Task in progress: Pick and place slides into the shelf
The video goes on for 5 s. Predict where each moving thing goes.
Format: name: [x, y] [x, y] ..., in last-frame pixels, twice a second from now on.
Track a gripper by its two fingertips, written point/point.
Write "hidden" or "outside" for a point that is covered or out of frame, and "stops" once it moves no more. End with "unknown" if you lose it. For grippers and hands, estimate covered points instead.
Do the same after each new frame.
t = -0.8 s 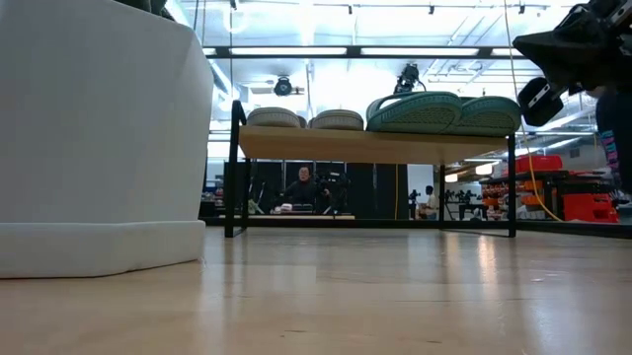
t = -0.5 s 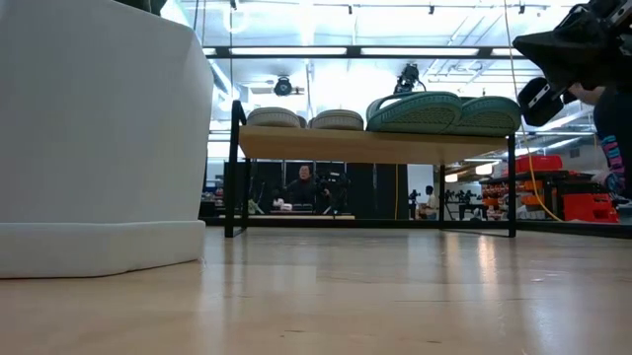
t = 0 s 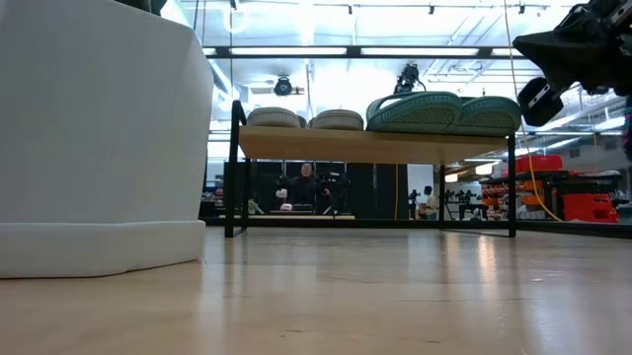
robot's left gripper: outside outside outside [145, 10]/[144, 9] [163, 74]/[163, 73] [166, 92]/[165, 92] [167, 94]/[164, 90] [167, 90]/[164, 86] stops
robot's right gripper: [517, 43]/[515, 45] [517, 43]/[515, 45] [517, 43]/[515, 45] [517, 43]/[515, 45] [517, 43]/[515, 45] [517, 43]/[515, 45] [517, 43]/[515, 45] [517, 76]/[515, 77] stops

